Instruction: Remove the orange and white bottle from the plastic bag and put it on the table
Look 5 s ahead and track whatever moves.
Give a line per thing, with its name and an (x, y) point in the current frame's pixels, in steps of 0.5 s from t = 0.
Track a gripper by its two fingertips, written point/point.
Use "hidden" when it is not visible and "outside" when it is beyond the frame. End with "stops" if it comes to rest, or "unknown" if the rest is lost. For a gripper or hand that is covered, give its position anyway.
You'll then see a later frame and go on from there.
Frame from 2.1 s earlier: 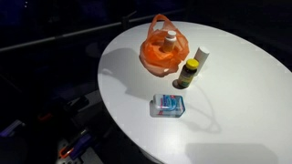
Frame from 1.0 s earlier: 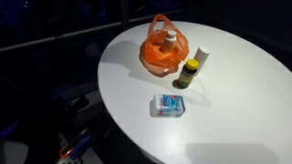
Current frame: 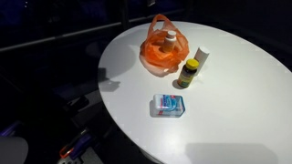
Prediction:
orange and white bottle: (169, 42) (169, 42) (169, 42) (169, 42) (169, 42) (169, 42) (169, 42) (170, 42) (175, 40) (183, 24) (182, 8)
orange plastic bag: (164, 47) (164, 47) (164, 47) (164, 47) (164, 47) (164, 47) (164, 47) (165, 47) (167, 46) (170, 44) (170, 44)
black robot gripper: (136, 7)/(150, 12) (140, 8)/(154, 14) (145, 9)/(158, 17) (149, 15)/(162, 23) (155, 24)/(168, 33) (160, 31)/(174, 40) (164, 31)/(177, 39) (168, 33)/(178, 38) (174, 30)/(181, 34) (182, 13)/(189, 18) outside

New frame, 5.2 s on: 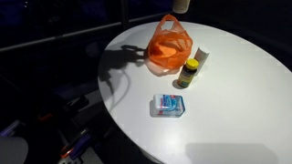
orange and white bottle: (182, 2) (158, 1) (140, 9) (131, 21) (131, 31) (132, 40) (132, 42) stops
black robot gripper: outside outside (134, 0)/(141, 2) (127, 10)/(136, 13) (126, 20)/(135, 23) (127, 29)/(136, 32) (126, 30)/(139, 34) (125, 27)/(147, 32) outside outside outside

